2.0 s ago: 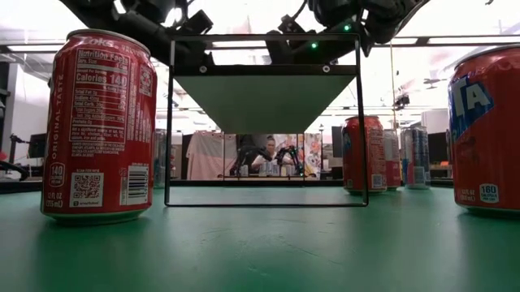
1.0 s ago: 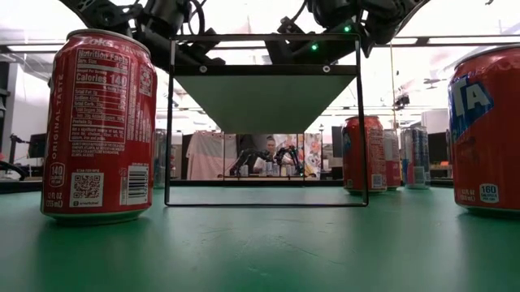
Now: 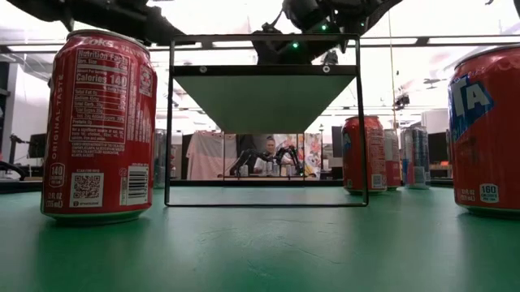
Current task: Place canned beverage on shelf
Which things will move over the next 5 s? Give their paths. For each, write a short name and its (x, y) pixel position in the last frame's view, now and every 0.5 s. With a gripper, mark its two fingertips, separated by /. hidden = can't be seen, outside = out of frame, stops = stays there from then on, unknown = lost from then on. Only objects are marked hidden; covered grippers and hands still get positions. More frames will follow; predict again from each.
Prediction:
robot's left gripper: (193, 40)/(193, 40) (187, 44)/(187, 44) (187, 50)/(187, 50) (197, 64)/(197, 64) (220, 78)/(220, 78) (228, 90)/(228, 90) (222, 96)/(222, 96) (222, 95)/(222, 95) (219, 91)/(219, 91) (221, 87)/(221, 87) (221, 86)/(221, 86)
robot's right gripper: (243, 89)/(243, 89) (243, 84)/(243, 85) (246, 86)/(247, 86) (264, 98)/(264, 98) (259, 91)/(259, 91) (255, 90)/(255, 90) (252, 90)/(252, 90) (250, 92)/(250, 92) (250, 94)/(251, 94) (260, 96)/(260, 96) (253, 91)/(254, 91)

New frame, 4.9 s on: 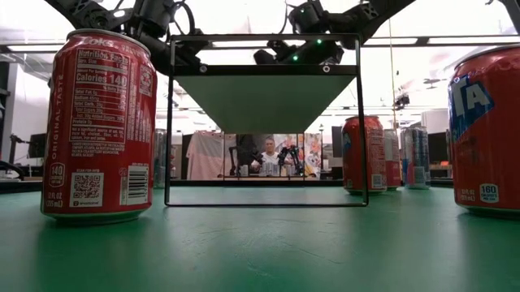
robot's left gripper: (221, 86)/(221, 86) (220, 86)/(220, 86) (219, 87)/(219, 87) (222, 85)/(222, 85) (215, 87)/(215, 87) (201, 40)/(201, 40) (189, 26)/(189, 26) (196, 38)/(196, 38) (196, 38)/(196, 38) (196, 40)/(196, 40) (195, 44)/(195, 44)
robot's right gripper: (254, 91)/(254, 91) (252, 87)/(253, 87) (249, 85)/(249, 85) (253, 84)/(254, 84) (253, 85)/(253, 85) (237, 87)/(237, 87) (239, 94)/(239, 94) (237, 97)/(237, 97) (238, 98)/(238, 98) (243, 95)/(243, 95) (254, 94)/(254, 94)

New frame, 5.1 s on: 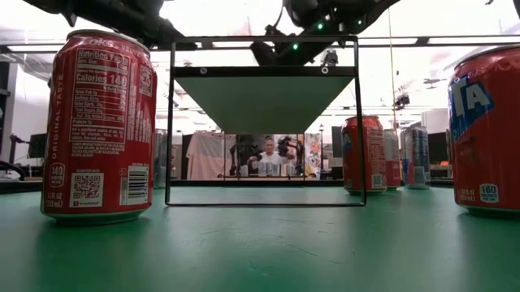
robot's left gripper: (195, 47)/(195, 47) (193, 44)/(193, 44) (186, 25)/(186, 25) (185, 23)/(185, 23) (186, 19)/(186, 19) stops
robot's right gripper: (254, 88)/(254, 88) (265, 58)/(265, 58) (289, 36)/(289, 36) (345, 61)/(346, 61) (446, 74)/(447, 74) (447, 73)/(448, 73) (435, 72)/(461, 74) (435, 77)/(469, 77) (456, 96)/(493, 93) (463, 120)/(506, 118) (459, 127)/(502, 125)

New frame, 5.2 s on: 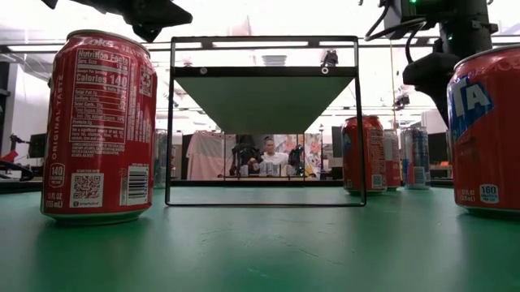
green soda can: hidden hidden hidden (414, 107) (370, 57) (334, 36) (316, 40) (311, 44) (307, 47) (303, 49) (294, 55)
robot's left gripper: (189, 18)/(189, 18) (189, 18)/(189, 18) (190, 13)/(190, 13) (191, 10)/(191, 10) (191, 10)/(191, 10) (191, 10)/(191, 10) (186, 42)/(186, 42) (183, 49)/(183, 49) stops
robot's right gripper: (460, 129)/(503, 127) (464, 132)/(498, 130) (451, 126)/(481, 126) (405, 92)/(430, 95) (363, 34)/(385, 43) (324, 19)/(343, 33) (316, 30)/(334, 41) (301, 31)/(320, 46) (301, 32)/(320, 46) (296, 41)/(316, 54) (291, 40)/(312, 55)

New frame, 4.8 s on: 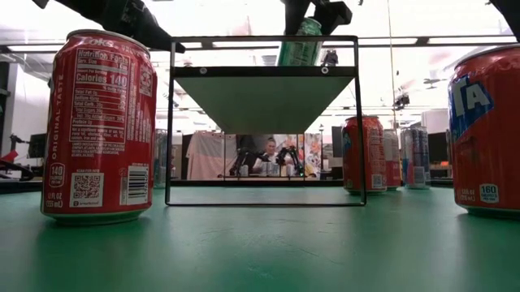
green soda can: (299, 52) (289, 58) (289, 58) (289, 58) (289, 58) (288, 59) (281, 60) (277, 61) (274, 62) (268, 64) (257, 65)
robot's right gripper: (293, 40)/(313, 54) (287, 41)/(308, 56) (281, 35)/(301, 48) (288, 3)/(299, 18) (307, 7)/(307, 7) (315, 44)/(315, 44) (302, 54)/(302, 54) (311, 51)/(311, 51) (292, 42)/(292, 42) (297, 67)/(297, 67) (283, 68)/(283, 68)

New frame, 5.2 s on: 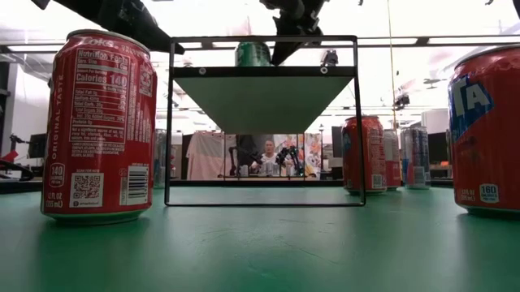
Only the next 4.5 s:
green soda can: (253, 66) (253, 66) (253, 66) (253, 66) (253, 66) (253, 66) (249, 67) (245, 69) stops
robot's left gripper: (182, 50)/(182, 50) (183, 48)/(183, 48) (178, 30)/(178, 30) (159, 30)/(159, 30) (156, 24)/(156, 24) (157, 14)/(157, 14) (166, 20)/(166, 20) stops
robot's right gripper: (275, 65)/(275, 65) (275, 66)/(275, 66) (270, 67)/(270, 67) (292, 72)/(292, 72) (282, 58)/(282, 58) (264, 55)/(264, 55) (259, 61)/(259, 61) (256, 68)/(256, 68) (271, 77)/(271, 77) (262, 68)/(262, 68)

